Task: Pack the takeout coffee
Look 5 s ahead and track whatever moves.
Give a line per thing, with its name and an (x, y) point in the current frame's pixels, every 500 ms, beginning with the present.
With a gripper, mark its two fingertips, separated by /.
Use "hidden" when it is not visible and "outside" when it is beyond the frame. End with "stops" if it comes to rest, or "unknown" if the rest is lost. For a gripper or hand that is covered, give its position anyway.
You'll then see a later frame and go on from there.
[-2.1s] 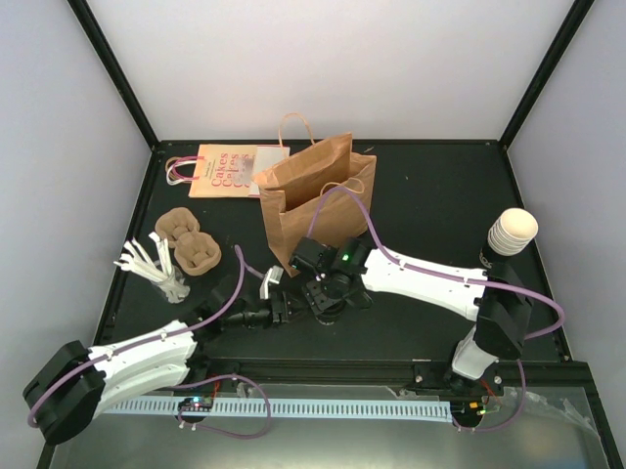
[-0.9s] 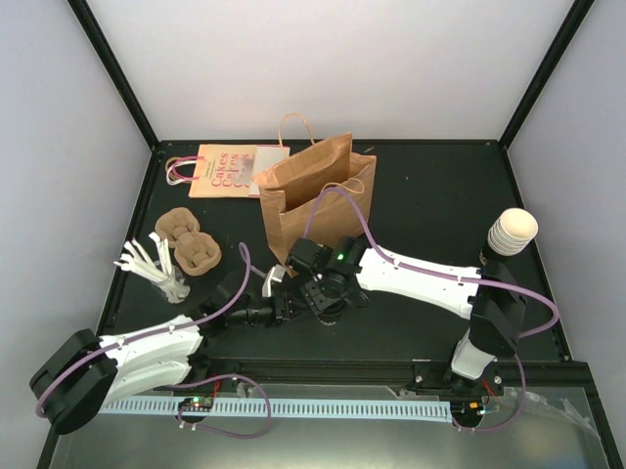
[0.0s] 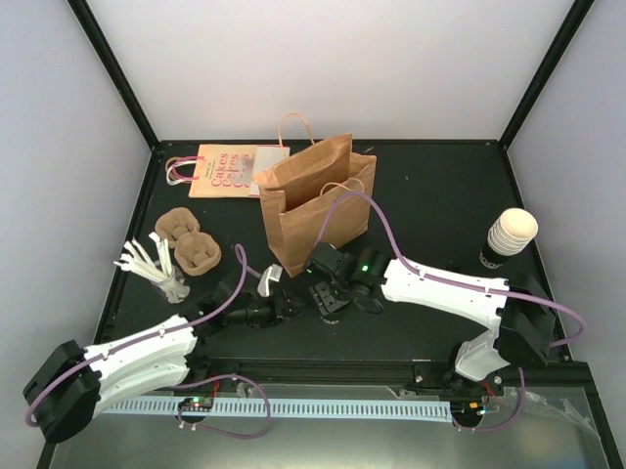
brown paper bag: (315, 203) (315, 203) (315, 203) (315, 203) (315, 203) (315, 203) (315, 203) (312, 201) (307, 207) (317, 217) (315, 221)
black lidded cup with white lettering: (331, 308) (331, 308) (327, 310) (323, 312) (328, 316) (344, 309) (357, 299) (365, 301) (368, 300) (374, 282) (368, 251)
left gripper: (307, 298)/(308, 310) (294, 295)/(296, 303) (291, 292)/(293, 300) (289, 289)/(291, 298) (284, 281)/(286, 290) (277, 240)/(278, 249) (279, 182)/(278, 191) (289, 166)/(285, 174) (283, 189)/(279, 196) (289, 219)/(288, 225) (295, 225)/(295, 231)
right gripper: (319, 313)/(343, 302) (319, 313)/(343, 302) (314, 311)/(338, 308) (309, 310)/(334, 314) (314, 314)/(339, 318) (329, 305)/(354, 315) (345, 292)/(366, 310) (354, 293)/(373, 314) (357, 291)/(376, 313) (362, 269)/(378, 292) (359, 236)/(369, 260)

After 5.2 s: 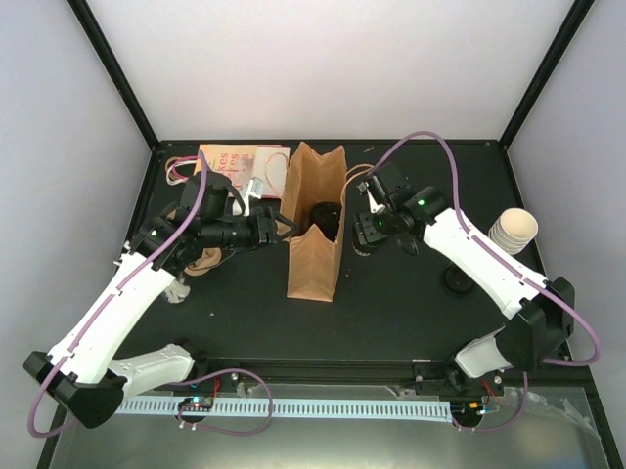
brown paper bag: (314, 222) (313, 222) (312, 222) (312, 222) (312, 222) (311, 223) (308, 229) (305, 234) (303, 238) (294, 257) (285, 265)
black lidded cup with white lettering: (365, 237) (365, 233) (373, 236) (381, 240) (383, 243) (384, 246) (384, 249) (384, 251) (384, 254) (382, 251) (382, 248)
black lidded coffee cup: (325, 221) (325, 221) (325, 221) (325, 221) (325, 221) (322, 222) (314, 225) (305, 229) (298, 233) (282, 253) (271, 261)
left gripper: (297, 227)/(297, 233) (292, 219)/(292, 224) (300, 182)/(298, 187) (308, 149)/(305, 155) (316, 152)/(313, 157) (320, 156)/(316, 161) (314, 159)/(309, 166) (308, 163)/(301, 171) (298, 166)/(292, 176) (271, 192)/(266, 200) (249, 210)/(245, 219)
right gripper: (357, 223)/(365, 247) (356, 217)/(364, 242) (365, 221)/(374, 247) (374, 225)/(383, 251) (376, 228)/(385, 255) (378, 231)/(387, 258) (380, 233)/(389, 261) (381, 235)/(391, 264) (382, 237)/(392, 266) (380, 233)/(390, 264) (380, 230)/(390, 260)

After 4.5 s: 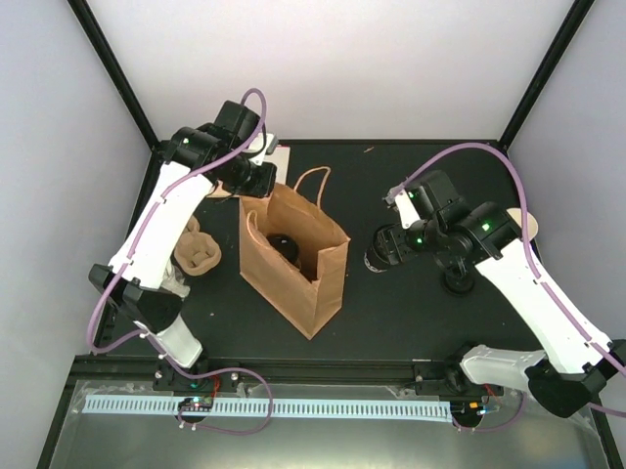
brown paper bag: (294, 257) (285, 265) (285, 265) (285, 265) (285, 265) (283, 265) (281, 265) (281, 265) (285, 267) (290, 272) (294, 290)
black lidded cup with white lettering: (382, 251) (382, 250) (381, 221) (344, 210) (292, 221) (286, 235) (282, 250) (289, 265) (305, 276) (315, 283) hidden
black lidded coffee cup: (283, 252) (271, 261) (271, 261) (271, 261) (271, 261) (269, 261) (267, 262) (266, 262) (272, 265) (279, 270) (284, 285)
left gripper: (273, 191)/(268, 198) (249, 210)/(245, 219) (249, 215)/(246, 225) (248, 225)/(243, 237) (253, 229)/(247, 238) (245, 229)/(240, 239) (237, 230)/(232, 239) (235, 230)/(230, 240) (235, 233)/(231, 243) (239, 234)/(231, 248) (245, 232)/(232, 256)
right gripper: (380, 234)/(390, 264) (379, 232)/(390, 262) (384, 204)/(393, 237) (356, 192)/(363, 231) (297, 202)/(296, 240) (286, 219)/(289, 254) (276, 237)/(284, 268) (277, 255)/(297, 281) (293, 268)/(314, 291) (304, 284)/(326, 304) (309, 308)/(334, 324)

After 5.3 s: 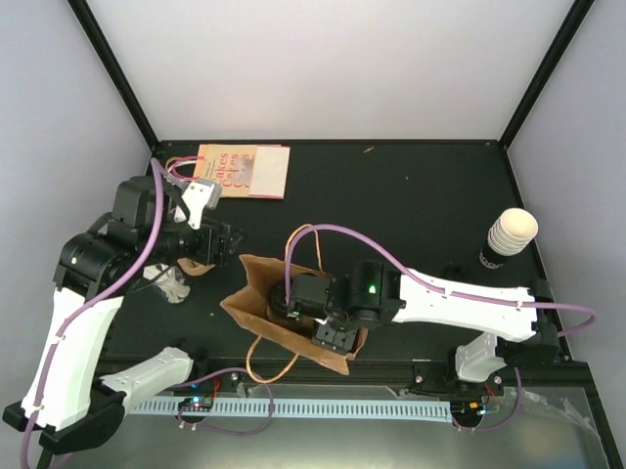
brown paper bag: (294, 314) (297, 337) (299, 355) (300, 352) (301, 361) (303, 365) (304, 362) (305, 359) (305, 355) (306, 352) (304, 345)
black lidded coffee cup: (284, 302) (281, 321) (280, 335) (280, 325) hidden hidden hidden hidden hidden hidden hidden
left gripper: (246, 234)/(231, 262) (258, 218)/(245, 241) (271, 209)/(259, 228) (285, 228)/(270, 244) (291, 237)/(277, 249) (299, 258)/(285, 269) (307, 261)/(292, 269) (313, 260)/(297, 266) (310, 255)/(294, 259) (303, 257)/(288, 259) (305, 261)/(290, 263)
right gripper: (315, 329)/(342, 341) (314, 340)/(342, 349) (314, 347)/(342, 353) (312, 340)/(341, 345) (308, 350)/(337, 351) (308, 352)/(338, 351) (309, 349)/(339, 347) (310, 345)/(339, 343) (309, 341)/(339, 338) (310, 338)/(339, 334) (307, 331)/(337, 327)

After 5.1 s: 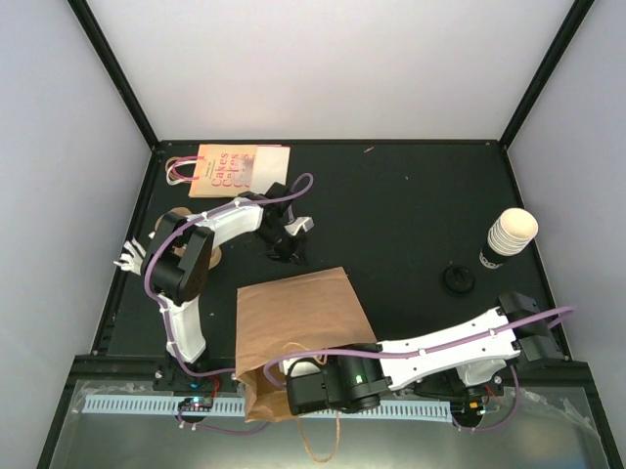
brown paper bag: (303, 343) (300, 336) (300, 336) (299, 337) (299, 337) (302, 330) (305, 328) (306, 327) (307, 326) (306, 323) (305, 318)
left gripper: (306, 262)/(291, 265) (306, 263)/(291, 268) (307, 263)/(291, 268) (307, 263)/(291, 269) (308, 262)/(293, 270) (321, 234)/(310, 241) (293, 214)/(277, 233) (267, 243)/(261, 269) (249, 282)/(257, 312) (252, 283)/(261, 314) (255, 282)/(266, 314)
right gripper: (306, 329)/(335, 325) (303, 323)/(333, 319) (302, 322)/(332, 317) (301, 321)/(330, 316) (301, 320)/(330, 314) (306, 317)/(335, 311) (308, 313)/(337, 308) (309, 312)/(338, 307) (309, 310)/(338, 305) (308, 307)/(338, 302) (307, 304)/(337, 299)

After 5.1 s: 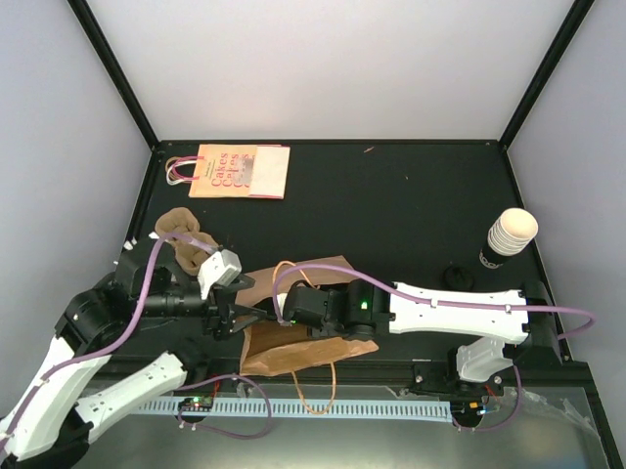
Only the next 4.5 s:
brown paper bag: (305, 318) (305, 318) (305, 317) (305, 316) (308, 306) (310, 304) (305, 307) stops
left gripper: (255, 281)/(267, 314) (261, 290)/(270, 313) (266, 295)/(270, 309) (268, 293)/(264, 301) (268, 294)/(264, 303) (268, 293)/(264, 302) (264, 297)/(260, 304) stops

